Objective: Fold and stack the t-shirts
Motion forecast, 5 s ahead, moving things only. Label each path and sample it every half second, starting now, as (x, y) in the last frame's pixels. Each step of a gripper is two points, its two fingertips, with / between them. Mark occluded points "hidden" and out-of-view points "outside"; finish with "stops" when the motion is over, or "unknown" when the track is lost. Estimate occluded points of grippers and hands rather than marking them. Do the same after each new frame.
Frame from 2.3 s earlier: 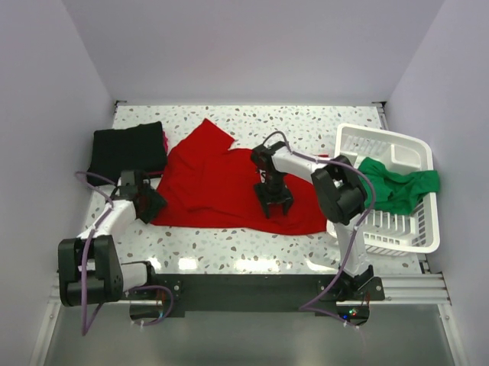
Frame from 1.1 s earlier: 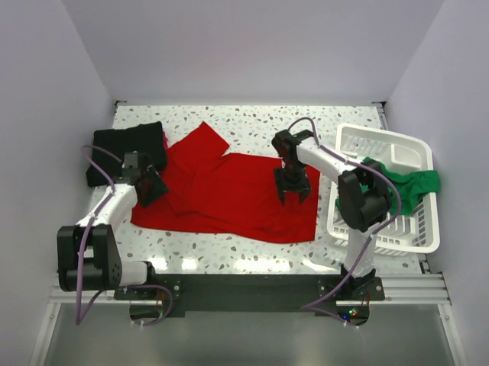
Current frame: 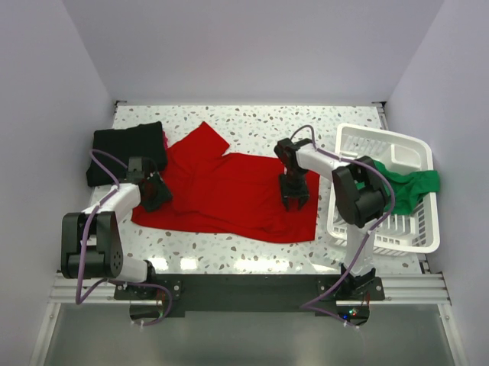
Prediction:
robot's left gripper: (160, 207)/(171, 199) (160, 207)/(171, 199) (159, 207)/(171, 199) (159, 207)/(171, 199) (159, 201)/(172, 192) (163, 201)/(176, 192) (169, 202)/(179, 195) (171, 203)/(180, 196) (175, 199)/(182, 194) (183, 193)/(184, 193) (193, 183)/(193, 183)
robot's right gripper: (288, 209)/(298, 209) (292, 208)/(293, 208) (309, 203)/(309, 203) (318, 203)/(318, 203) (307, 189)/(323, 188) (291, 191)/(308, 190) (274, 207)/(290, 206) (275, 210)/(291, 209) stops

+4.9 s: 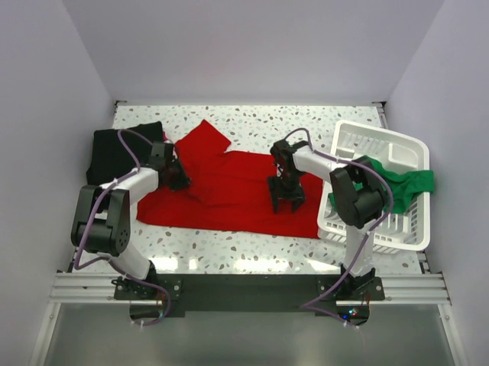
red t-shirt: (228, 189) (228, 189) (228, 189) (228, 192) (228, 200) (226, 214) stops
robot's left gripper: (191, 184)/(191, 184) (197, 177)/(205, 173) (189, 171)/(208, 163) (181, 192)/(202, 184) (177, 206)/(197, 195) (173, 224)/(193, 211) (174, 188)/(193, 178) (188, 143)/(199, 140) (194, 139)/(203, 137) (194, 144)/(203, 143) (200, 142)/(200, 142)
robot's right gripper: (275, 212)/(292, 211) (275, 212)/(292, 211) (271, 197)/(288, 196) (275, 208)/(291, 206) (278, 219)/(295, 218) (279, 233)/(296, 232) (265, 200)/(283, 197) (270, 197)/(288, 196) (273, 191)/(290, 190) stops

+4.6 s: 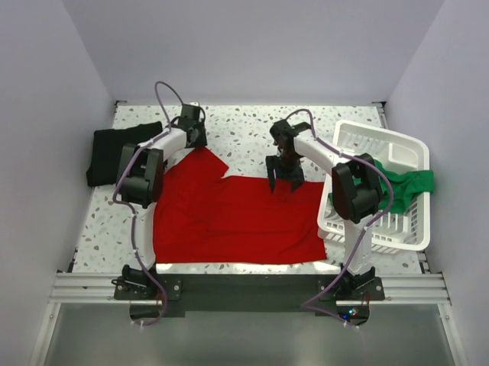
red t-shirt: (226, 215) (226, 215) (224, 214) (223, 210) (223, 210) (223, 210) (223, 210) (223, 208) (224, 200) stops
robot's left gripper: (196, 144)/(204, 143) (200, 142)/(200, 142) (180, 143)/(180, 143) (171, 140)/(171, 140) (173, 140)/(173, 140) (174, 136)/(174, 136) (176, 137)/(176, 137) (178, 137)/(178, 137) (188, 117)/(188, 117) (189, 122)/(189, 122) (180, 147)/(180, 147)
robot's right gripper: (273, 192)/(290, 192) (273, 192)/(290, 192) (272, 196)/(289, 196) (263, 192)/(280, 190) (282, 176)/(299, 177) (302, 167)/(316, 169) (305, 171)/(316, 173) (308, 172)/(313, 172) (310, 169)/(310, 169) (311, 161)/(311, 161) (314, 171)/(314, 171)

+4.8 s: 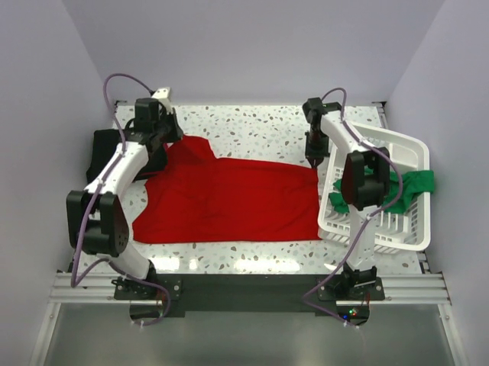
red t-shirt: (224, 197) (225, 203) (226, 209) stops
robot's left gripper: (182, 132)/(182, 132) (172, 165)/(172, 165) (161, 185)/(161, 185) (154, 199)/(154, 199) (152, 216)/(166, 208) (169, 198)/(184, 190) (186, 194)/(201, 187) (194, 208)/(209, 201) (203, 211)/(217, 206) (198, 210)/(207, 208) (197, 219)/(206, 218)
robot's right gripper: (315, 168)/(315, 168) (312, 183)/(312, 183) (315, 191)/(315, 191) (314, 194)/(314, 194) (306, 197)/(318, 195) (285, 193)/(298, 191) (274, 197)/(288, 195) (274, 199)/(288, 196) stops

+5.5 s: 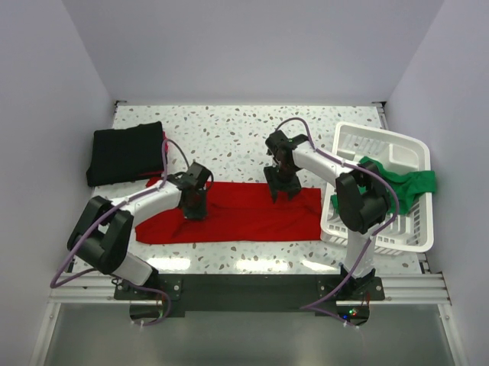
red t-shirt: (228, 212) (228, 212) (228, 212) (228, 212) (217, 217) (210, 219) (206, 218) (206, 217) (208, 213) stops
robot's left gripper: (202, 219)/(202, 219) (211, 214)/(211, 214) (209, 211)/(225, 209) (189, 196)/(210, 190) (166, 208)/(184, 193) (156, 209)/(174, 194) (154, 207)/(173, 193) (153, 205)/(173, 192) (156, 203)/(176, 192) (161, 190)/(183, 180) (168, 207)/(187, 194)
robot's right gripper: (274, 202)/(288, 199) (274, 202)/(288, 199) (275, 202)/(288, 199) (273, 203)/(287, 201) (264, 209)/(278, 204) (265, 201)/(279, 197) (290, 197)/(302, 194) (293, 201)/(295, 201) (296, 192)/(296, 192) (287, 179)/(302, 177) (282, 204)/(287, 204)

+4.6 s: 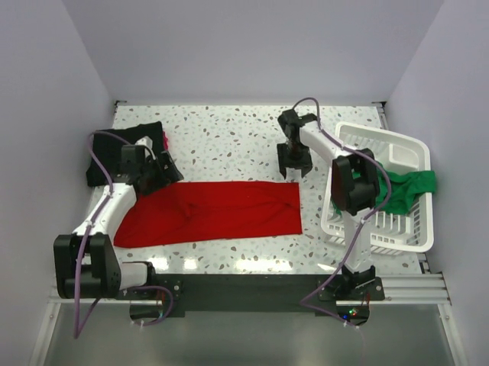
red t-shirt: (208, 211) (209, 211) (213, 215) stops
robot's left gripper: (161, 187)/(182, 177) (168, 206)/(187, 193) (170, 217)/(187, 200) (133, 188)/(150, 176) (129, 198)/(138, 192) (134, 196)/(141, 191) (134, 196)/(135, 195) (133, 195)/(133, 194) (135, 191)/(137, 190) (134, 188)/(138, 185) (136, 193)/(140, 190)
robot's right gripper: (286, 178)/(301, 177) (284, 205)/(288, 205) (288, 204)/(293, 204) (285, 204)/(298, 202) stops

